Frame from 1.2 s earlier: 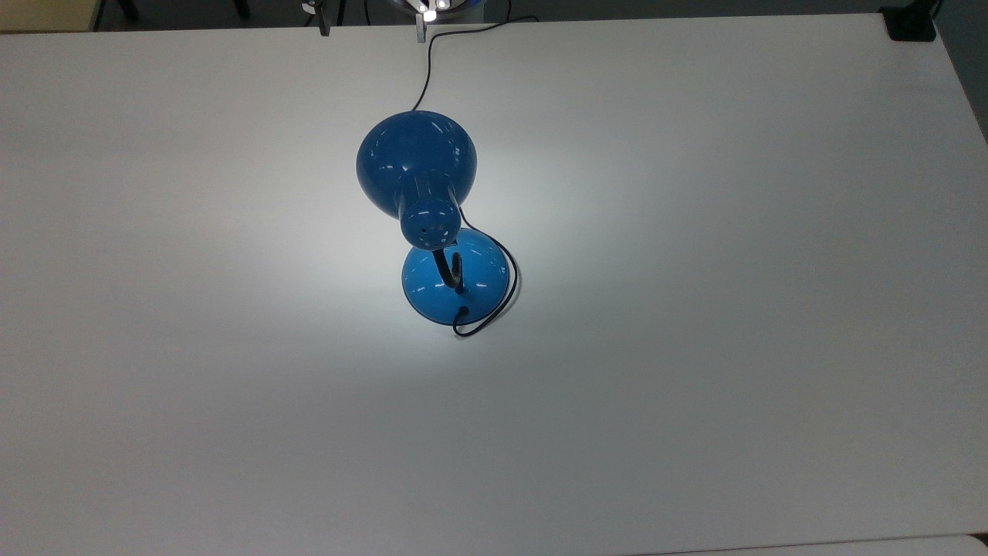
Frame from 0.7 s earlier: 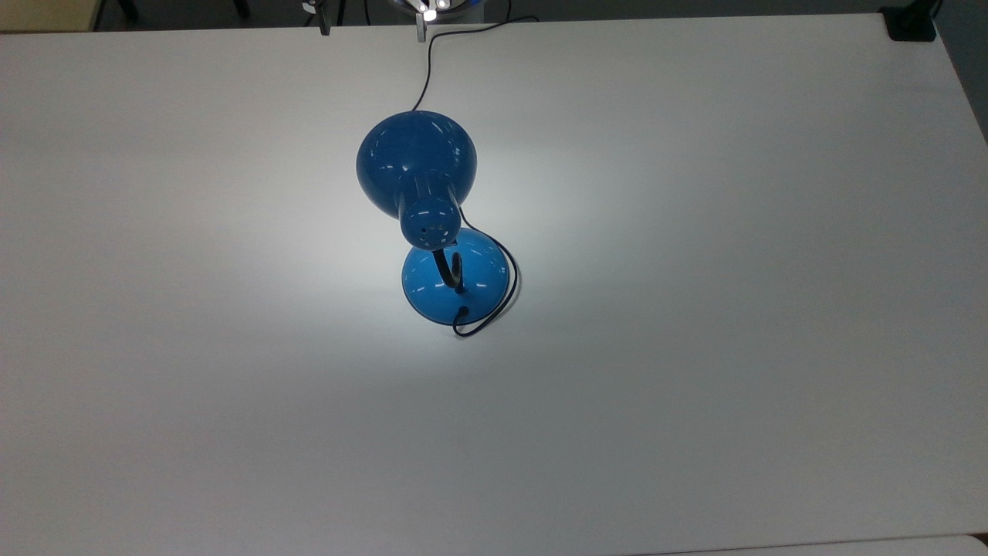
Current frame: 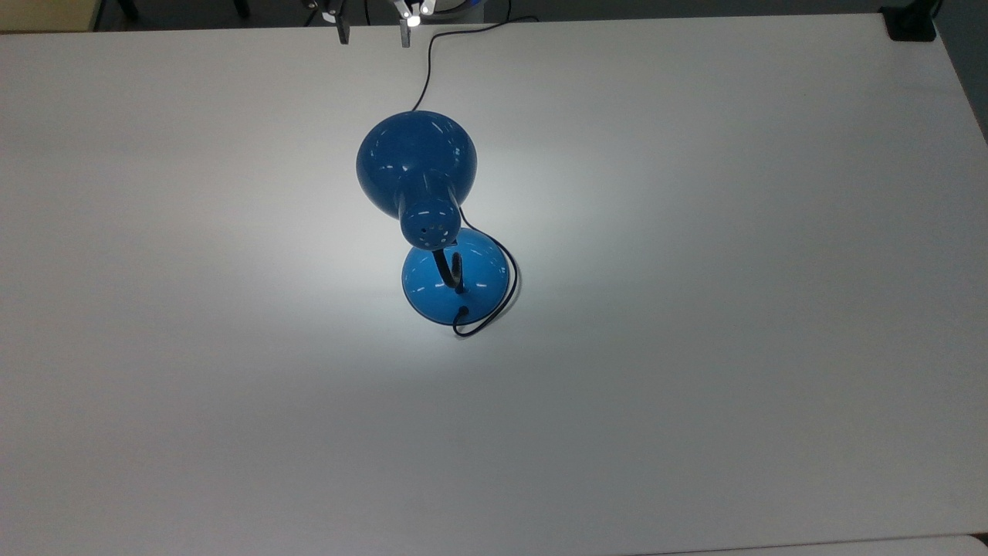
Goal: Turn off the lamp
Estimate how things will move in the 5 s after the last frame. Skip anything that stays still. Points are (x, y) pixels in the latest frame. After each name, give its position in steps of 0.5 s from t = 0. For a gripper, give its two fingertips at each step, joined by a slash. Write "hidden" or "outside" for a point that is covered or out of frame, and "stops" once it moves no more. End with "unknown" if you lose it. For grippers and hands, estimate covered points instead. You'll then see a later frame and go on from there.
robot gripper: (344, 42)/(406, 45) (372, 46)/(380, 46) (372, 46)/(380, 46) (378, 49)/(385, 49) (392, 86)/(400, 86) (422, 159)/(429, 159) (438, 209)/(445, 209) (441, 227)/(449, 227) (442, 232)/(449, 232) (442, 209)/(450, 209) (442, 160)/(450, 160)

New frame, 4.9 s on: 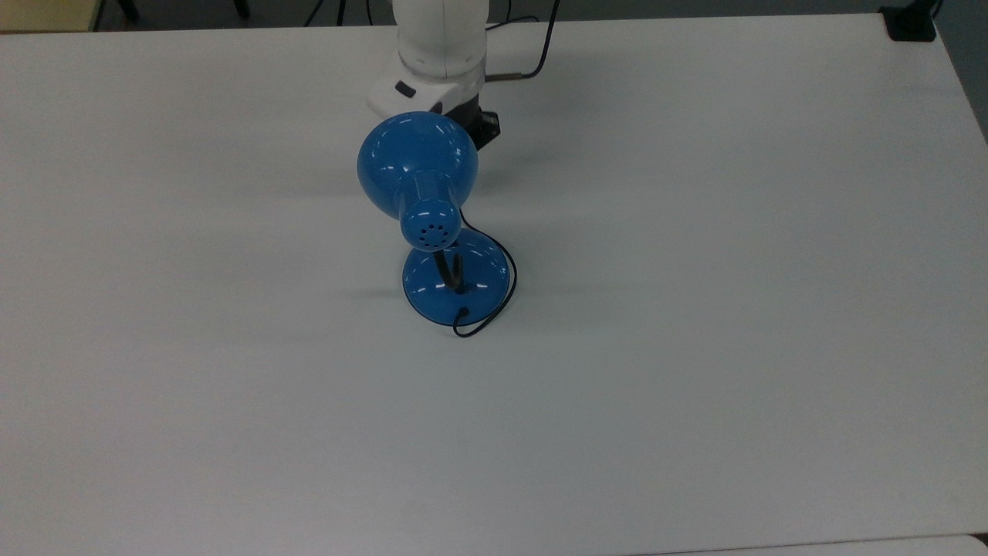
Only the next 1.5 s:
robot gripper: (443, 176)/(451, 176) (429, 109)/(448, 109) (391, 72)/(449, 74) (357, 54)/(452, 59)

